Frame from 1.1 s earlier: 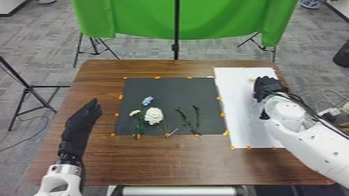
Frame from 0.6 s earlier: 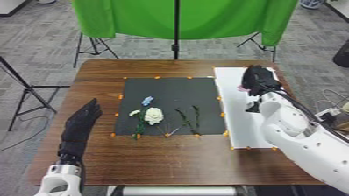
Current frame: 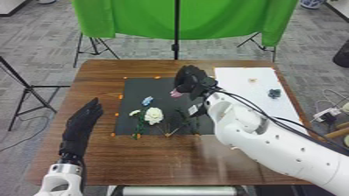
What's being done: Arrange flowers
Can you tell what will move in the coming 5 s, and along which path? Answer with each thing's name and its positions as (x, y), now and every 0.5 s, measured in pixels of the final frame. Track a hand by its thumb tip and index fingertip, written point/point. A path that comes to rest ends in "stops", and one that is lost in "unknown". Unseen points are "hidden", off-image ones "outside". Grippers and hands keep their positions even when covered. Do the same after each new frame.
pink flower: (178, 93) (174, 112) (173, 118) stops
dark blue flower: (274, 94) (274, 94) (274, 94) (274, 94) (274, 94) (274, 94) (246, 84) (198, 94) (197, 100) (197, 106) (196, 108)
right robot hand: (191, 98)/(177, 90) (182, 115)/(173, 108) (185, 118)/(172, 111) (215, 111)/(205, 105) (245, 105)/(238, 100) (275, 99)/(270, 95) (252, 85)/(243, 84) (203, 96)/(194, 95) (203, 101)/(192, 97) (204, 105)/(190, 100) (218, 101)/(206, 96)

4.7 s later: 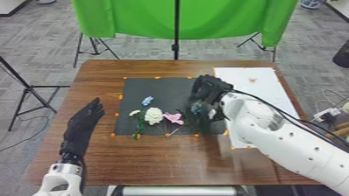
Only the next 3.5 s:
small peach flower: (252, 81) hidden hidden hidden (233, 89) (206, 112) (204, 118) (204, 119)
left robot hand: (104, 111)/(99, 98) (104, 111)/(99, 98) (104, 111)/(99, 98) (103, 111)/(98, 98) (103, 111)/(98, 98) (105, 111)/(100, 97) (105, 110)/(101, 97) (104, 104)/(100, 91)
right robot hand: (204, 107)/(190, 101) (227, 97)/(217, 93) (250, 87)/(244, 84) (250, 87)/(244, 83) (239, 93)/(232, 89) (212, 115)/(206, 111) (220, 115)/(206, 108) (246, 89)/(243, 75)

